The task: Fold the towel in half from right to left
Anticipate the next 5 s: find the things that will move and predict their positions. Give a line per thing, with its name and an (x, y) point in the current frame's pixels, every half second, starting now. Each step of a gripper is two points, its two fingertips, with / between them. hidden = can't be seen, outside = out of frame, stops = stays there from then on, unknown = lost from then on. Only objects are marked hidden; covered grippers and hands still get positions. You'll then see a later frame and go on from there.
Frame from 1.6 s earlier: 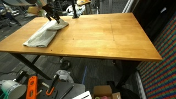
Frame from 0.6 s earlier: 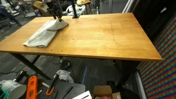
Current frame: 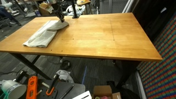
white towel: (45, 33) (45, 33) (45, 32) (45, 32) (44, 31) (44, 31) (44, 30) (45, 29) (45, 30) (44, 32) (44, 32)
gripper: (63, 22)/(62, 22) (61, 21)/(60, 20) (52, 17)/(51, 17) (46, 16)/(46, 16) (44, 16)/(44, 16) (45, 17)/(45, 17) (43, 15)/(42, 14) (43, 11)/(43, 10) (46, 12)/(46, 12) (43, 12)/(40, 9) (49, 10)/(44, 6)

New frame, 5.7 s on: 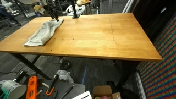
gripper: (58, 21)/(54, 19) (56, 25)/(52, 23) (56, 27)/(52, 25) (59, 27)/(55, 24) (66, 24)/(62, 21) (67, 23)/(63, 20) (62, 20)/(57, 17) (47, 18)/(39, 17) (31, 23)/(22, 23) (33, 23)/(24, 23) (33, 32)/(22, 34)

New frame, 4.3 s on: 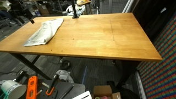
gripper: (33, 23)/(24, 23) (33, 28)/(23, 29) (35, 34)/(24, 37) (38, 37)/(28, 39) (37, 39)/(33, 40) (34, 40)/(34, 40) (27, 40)/(27, 40) (27, 40)/(21, 41) (36, 30)/(25, 33) (42, 24)/(32, 26) (44, 21)/(35, 23)

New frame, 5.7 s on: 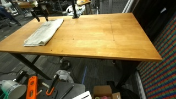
gripper: (48, 21)/(40, 22) (49, 21)/(42, 21) (51, 21)/(45, 21) (53, 22)/(47, 21) (54, 22)/(49, 22) (55, 22)/(50, 21) (56, 20)/(51, 19) (56, 19)/(51, 18) (57, 20)/(50, 21) (56, 24)/(47, 25) (54, 28)/(44, 30)

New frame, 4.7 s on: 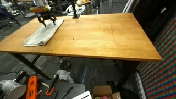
gripper: (55, 25)/(46, 27) (53, 31)/(43, 32) (50, 37)/(39, 38) (49, 39)/(37, 41) (51, 43)/(40, 43) (53, 43)/(43, 42) (56, 44)/(46, 43) (56, 44)/(46, 44) (55, 39)/(45, 39) (48, 33)/(37, 34) (38, 24)/(25, 28)

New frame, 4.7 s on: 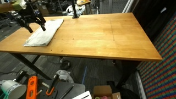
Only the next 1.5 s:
gripper: (45, 30)/(33, 32) (35, 21)/(22, 24) (31, 15)/(18, 18) (31, 14)/(18, 17)

